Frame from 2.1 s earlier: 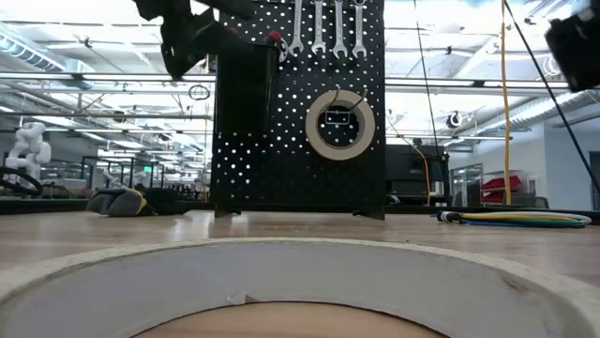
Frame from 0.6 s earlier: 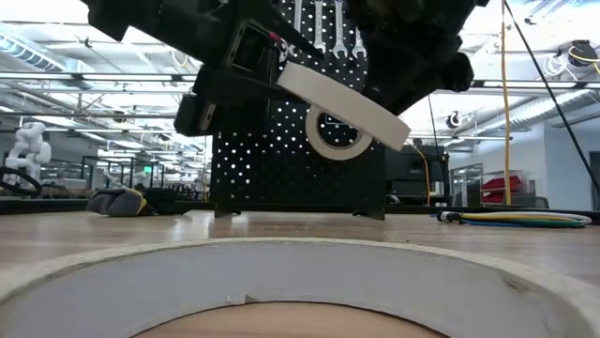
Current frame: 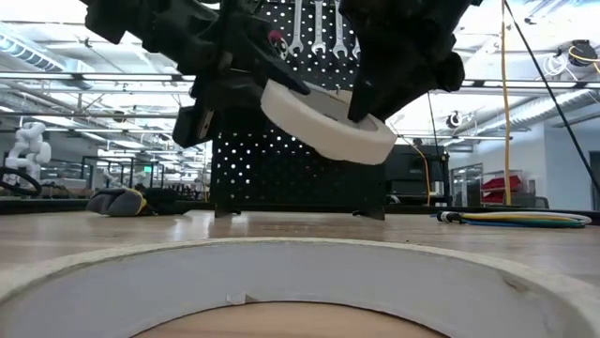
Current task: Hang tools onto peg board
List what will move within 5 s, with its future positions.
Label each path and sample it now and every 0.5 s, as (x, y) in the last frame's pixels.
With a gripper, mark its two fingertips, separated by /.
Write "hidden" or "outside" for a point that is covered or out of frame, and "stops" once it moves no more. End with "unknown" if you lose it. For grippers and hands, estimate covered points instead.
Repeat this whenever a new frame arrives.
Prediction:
masking tape roll: (328, 121) (335, 93) hidden hidden hidden (351, 0) (384, 21) (368, 52) (352, 92) (349, 113) (350, 121)
robot's left gripper: (299, 99)/(305, 85) (302, 77)/(306, 62) outside outside outside outside (296, 8)/outside (271, 38)/(277, 11) (265, 44)/(272, 18) (255, 39)/(262, 10) (253, 37)/(261, 7)
robot's right gripper: (351, 120)/(362, 125) outside outside outside outside outside outside (387, 26)/(384, 32) (369, 64)/(366, 67) (361, 90)/(360, 92) (363, 92)/(367, 101)

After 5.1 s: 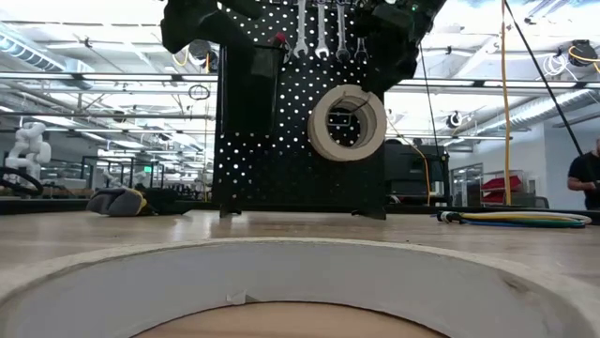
thinner masking tape roll: (286, 336) (286, 336) (286, 336) (286, 336) (286, 336) (286, 336) (264, 328) (237, 318) (210, 308) (117, 280) hidden
robot's left gripper: (252, 37)/(260, 8) (249, 42)/(256, 14) (251, 75)/(259, 54) (249, 71)/(257, 47) (246, 66)/(246, 42) (246, 58)/(226, 21) (279, 77)/(272, 27) (312, 161)/(339, 130) (237, 262)/(235, 279) (239, 172)/(236, 173) outside
robot's right gripper: (363, 90)/(367, 99) (354, 72)/(355, 75) (348, 93)/(348, 93) (341, 92)/(341, 92) (339, 54)/(340, 56) outside outside outside outside outside outside

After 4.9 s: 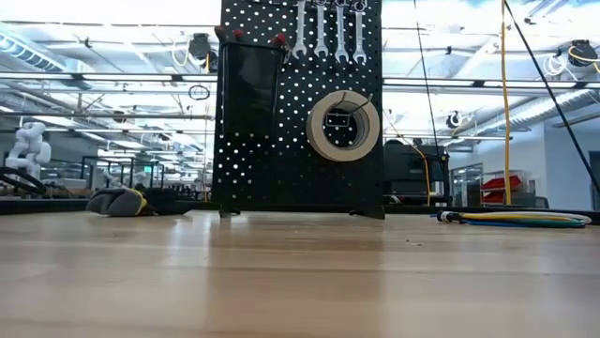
thinner masking tape roll: hidden hidden hidden hidden (274, 0) (282, 3) (290, 5) (308, 0) (338, 5) (366, 28) (355, 20)
robot's right gripper: outside outside outside outside outside outside outside outside outside (405, 32)/(401, 37) (393, 24)/(387, 31)

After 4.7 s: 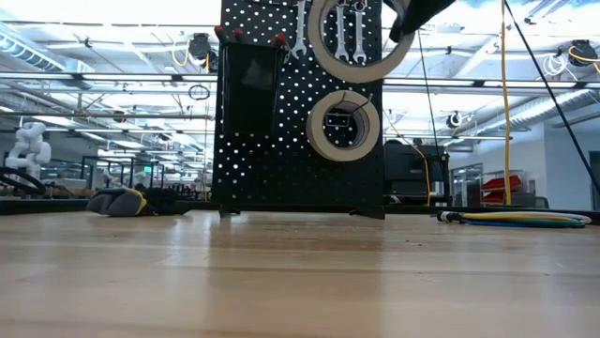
thinner masking tape roll: (361, 29) (351, 14) (343, 4) (345, 0) (348, 0) (343, 0) (330, 0) (328, 0) (328, 0) (328, 0) (333, 1)
robot's right gripper: (402, 32)/(396, 37) (392, 18)/(386, 25) (386, 5)/(379, 14) outside outside outside outside outside outside outside/(361, 4) outside

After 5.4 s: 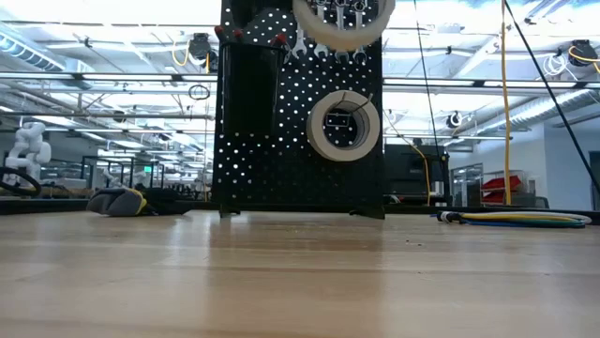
thinner masking tape roll: (344, 2) (354, 63) (353, 73) (361, 61) (377, 30) (380, 34) (379, 48) (378, 61) (368, 76) (355, 91) (349, 109)
robot's left gripper: outside (327, 59)/(330, 54) (328, 70)/(332, 67) (333, 59)/(335, 55) (347, 29)/(349, 22) (353, 14)/(355, 7) (291, 77)/(295, 63) (240, 9)/outside outside (193, 39)/(198, 16) (195, 49)/(200, 26)
robot's right gripper: outside outside/(401, 1) outside/(398, 8) (394, 4)/(391, 20) outside/(392, 12) outside (423, 21)/(420, 25) (404, 36)/(402, 41) (381, 45)/(380, 49) (366, 69)/(365, 72) (363, 93)/(363, 95)

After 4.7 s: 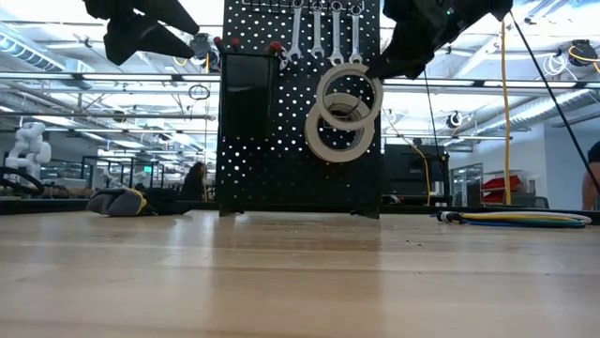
thinner masking tape roll: (350, 97) (348, 117) (345, 120) (342, 123) stops
robot's left gripper: (195, 46)/(199, 23) (193, 50)/(197, 27) (186, 58)/(188, 36) (203, 27)/outside outside outside (163, 10)/outside (146, 47)/(144, 27) (148, 60)/(145, 39) (163, 67)/(157, 44) (164, 89)/(160, 71)
robot's right gripper: (366, 74)/(365, 77) (364, 98)/(365, 100) (363, 89)/(368, 96) (346, 81)/(346, 81) (356, 41)/(356, 41) (405, 12)/(405, 12) (428, 26)/(428, 26) (459, 28)/(459, 28) (457, 70)/(457, 70) (449, 82)/(449, 82) (459, 125)/(459, 125)

